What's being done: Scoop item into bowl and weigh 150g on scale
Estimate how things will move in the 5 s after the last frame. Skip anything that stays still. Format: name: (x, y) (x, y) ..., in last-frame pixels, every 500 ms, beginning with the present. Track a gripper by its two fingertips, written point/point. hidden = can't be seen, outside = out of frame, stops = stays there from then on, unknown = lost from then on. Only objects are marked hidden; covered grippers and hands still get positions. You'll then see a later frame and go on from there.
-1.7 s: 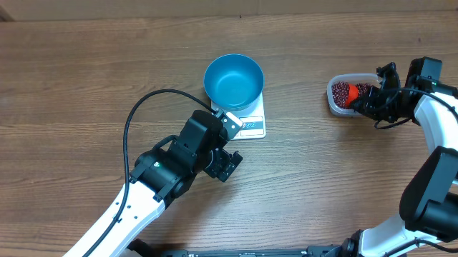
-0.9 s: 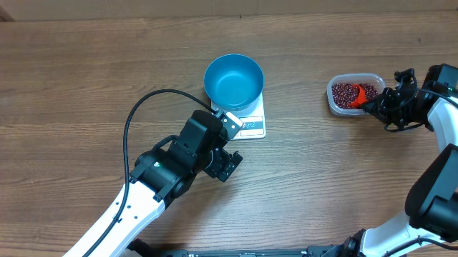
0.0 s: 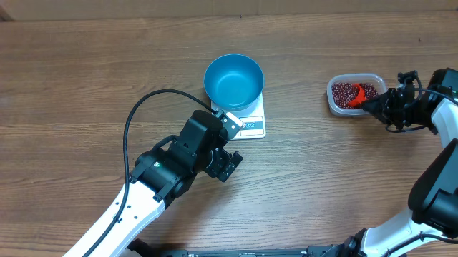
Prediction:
red measuring scoop: (360, 98) (360, 98) (360, 98) (362, 96) (360, 93) (357, 91) (337, 90) (309, 86) (280, 81) (257, 80) (242, 84)
robot's right gripper: (365, 105)/(365, 105) (365, 105)/(365, 105) (364, 106)/(364, 106) (373, 105)/(373, 105) (372, 104)/(372, 104) (370, 103)/(370, 103) (360, 102)/(360, 102) (317, 98)/(317, 98) (296, 94)/(296, 94) (275, 90)/(275, 90) (261, 90)/(261, 90)

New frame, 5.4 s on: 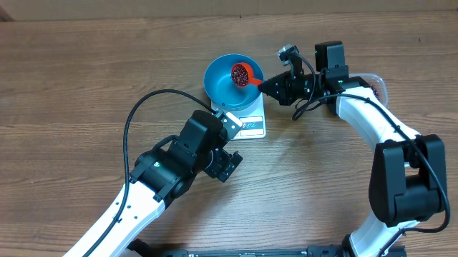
red measuring scoop: (246, 76) (245, 76) (244, 76) (245, 75) (253, 68) (290, 62) (326, 68) (348, 82) (366, 93) (363, 96) (361, 97)
robot's right gripper: (264, 86)/(264, 86) (264, 86)/(264, 86) (265, 85)/(265, 85) (266, 83)/(266, 83) (272, 82)/(272, 82) (308, 76)/(308, 76) (375, 91)/(375, 91) (378, 100)/(378, 100) (363, 111)/(363, 111) (362, 109)/(362, 109) (360, 108)/(365, 108)

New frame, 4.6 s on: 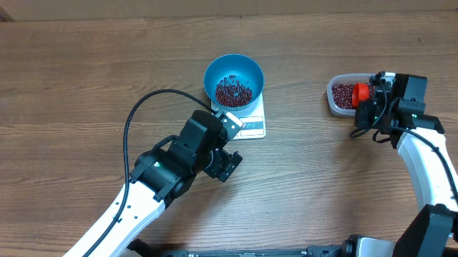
red measuring scoop: (362, 96) (361, 97) (360, 98) (359, 97) (359, 95) (359, 94) (355, 96) (350, 96) stops
robot's right gripper: (362, 108)/(362, 108) (359, 107)/(366, 107) (360, 101)/(368, 102) (362, 97)/(369, 97) (362, 98)/(363, 98) (363, 96)/(363, 96) (357, 98)/(357, 98) (347, 101)/(348, 101) (359, 102)/(359, 102) stops

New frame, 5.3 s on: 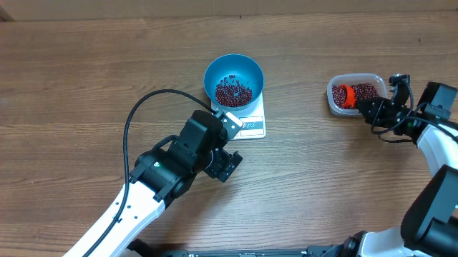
red measuring scoop: (351, 98) (349, 98) (350, 99) (352, 99) (356, 97) (357, 94) (355, 89) (331, 85) (290, 79) (262, 81) (260, 79)
robot's right gripper: (359, 103)/(359, 103) (359, 106)/(359, 106) (362, 107)/(362, 107) (367, 106)/(367, 106) (372, 104)/(372, 104) (376, 103)/(376, 103) (376, 100)/(376, 100) (355, 96)/(355, 96) (312, 83)/(312, 83) (288, 85)/(288, 85) (285, 83)/(285, 83)

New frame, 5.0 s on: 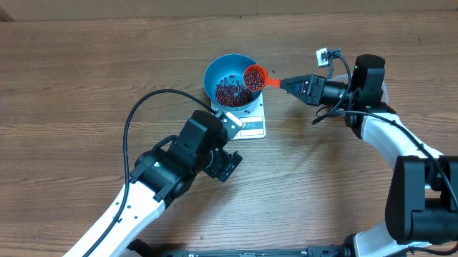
red measuring scoop: (260, 79) (262, 78) (259, 77) (247, 79) (247, 76) (247, 73) (243, 72) (284, 58) (319, 54) (338, 65) (373, 88)
robot's right gripper: (285, 83)/(285, 83) (286, 82)/(286, 82) (283, 82)/(283, 82) (268, 83)/(268, 83) (269, 82)/(269, 82) (268, 83)/(268, 83) (266, 81)/(266, 81) (293, 62)/(293, 62) (353, 70)/(354, 70) (359, 78)/(359, 78) (387, 99)/(387, 99)

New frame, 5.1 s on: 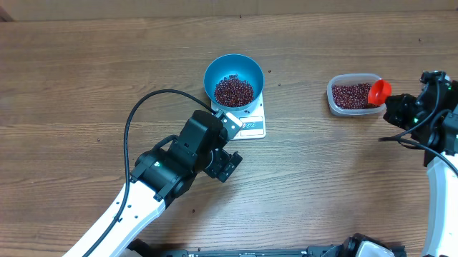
red measuring scoop: (381, 94) (376, 92) (368, 95) (357, 98) (349, 99) (345, 97) (348, 96) (351, 96) (349, 94) (348, 94) (355, 95)
robot's right gripper: (390, 100)/(390, 100) (380, 96)/(380, 96) (373, 99)/(373, 99) (358, 103)/(358, 103) (352, 102)/(352, 102) (349, 100)/(349, 100) (356, 99)/(356, 99) (363, 99)/(364, 99) (361, 97)/(361, 97) (361, 98)/(361, 98) (377, 103)/(377, 103)

